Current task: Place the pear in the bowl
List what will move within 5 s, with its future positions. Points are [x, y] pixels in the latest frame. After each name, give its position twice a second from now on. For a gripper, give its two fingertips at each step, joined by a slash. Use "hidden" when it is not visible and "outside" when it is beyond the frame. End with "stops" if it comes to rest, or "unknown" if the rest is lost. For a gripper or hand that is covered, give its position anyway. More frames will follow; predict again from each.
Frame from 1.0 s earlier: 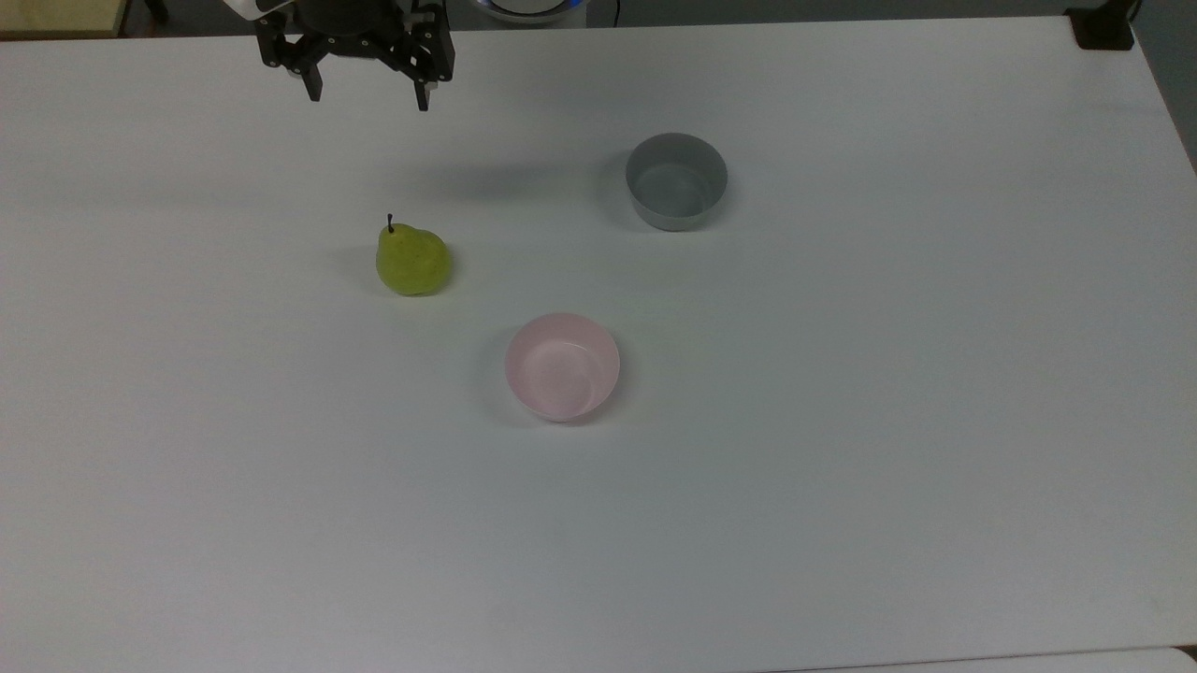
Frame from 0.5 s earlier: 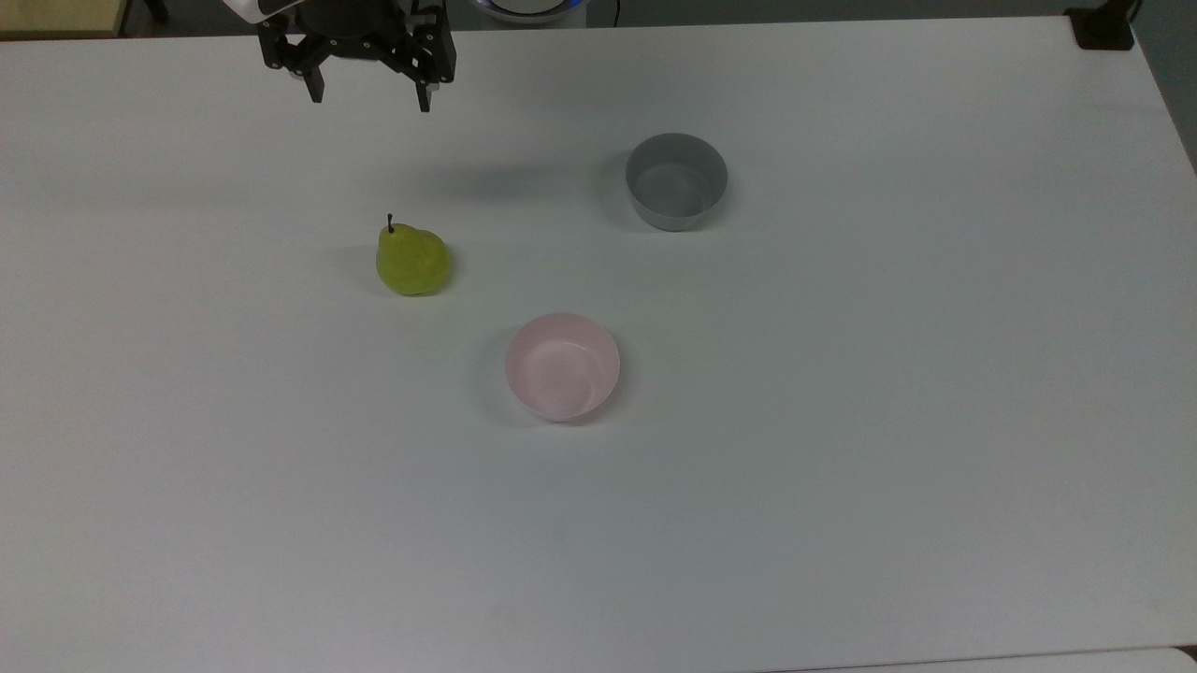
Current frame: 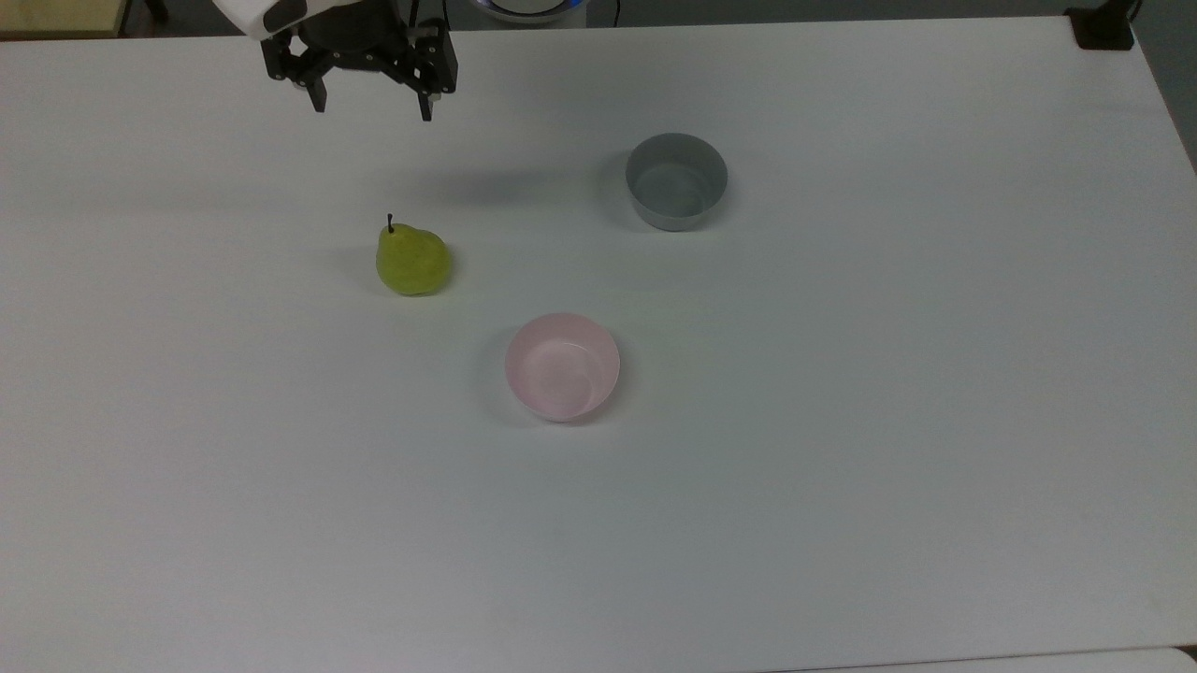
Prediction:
green pear: [413, 260] [413, 260] [413, 260] [413, 260] [402, 245] [407, 224] [482, 256] [547, 321] [554, 365] [559, 378] [561, 380]
gripper: [327, 102]/[423, 111] [354, 191]/[440, 190] [366, 243]/[447, 237] [375, 263]/[449, 256] [366, 256]/[437, 249] [352, 214]/[432, 209] [440, 251]/[519, 243] [513, 326]/[590, 325] [519, 365]/[591, 364] [511, 364]/[597, 364] [435, 252]/[532, 258]

